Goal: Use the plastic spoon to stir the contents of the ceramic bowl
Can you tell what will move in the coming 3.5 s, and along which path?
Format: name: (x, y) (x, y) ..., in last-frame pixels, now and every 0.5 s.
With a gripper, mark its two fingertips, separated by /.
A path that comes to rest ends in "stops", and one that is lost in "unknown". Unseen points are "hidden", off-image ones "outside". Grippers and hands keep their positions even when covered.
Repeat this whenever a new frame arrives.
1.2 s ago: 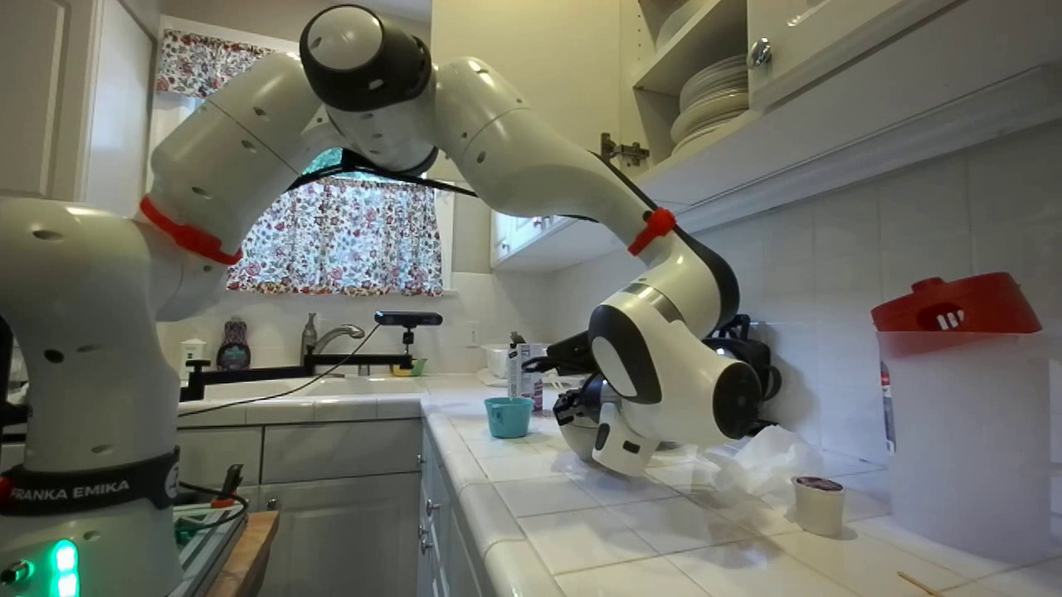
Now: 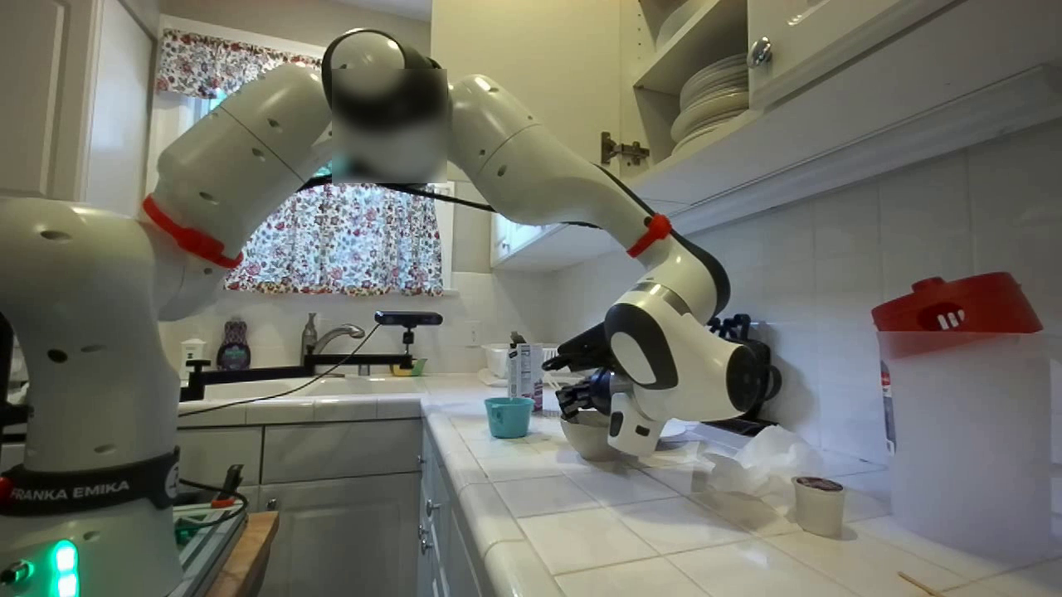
gripper: (557, 400)/(561, 397) (544, 405)/(549, 402) (553, 406)/(558, 403) (562, 400)/(566, 396) (553, 409)/(557, 406) (541, 414)/(557, 400) (526, 385)/(549, 362) (517, 400)/(529, 381)

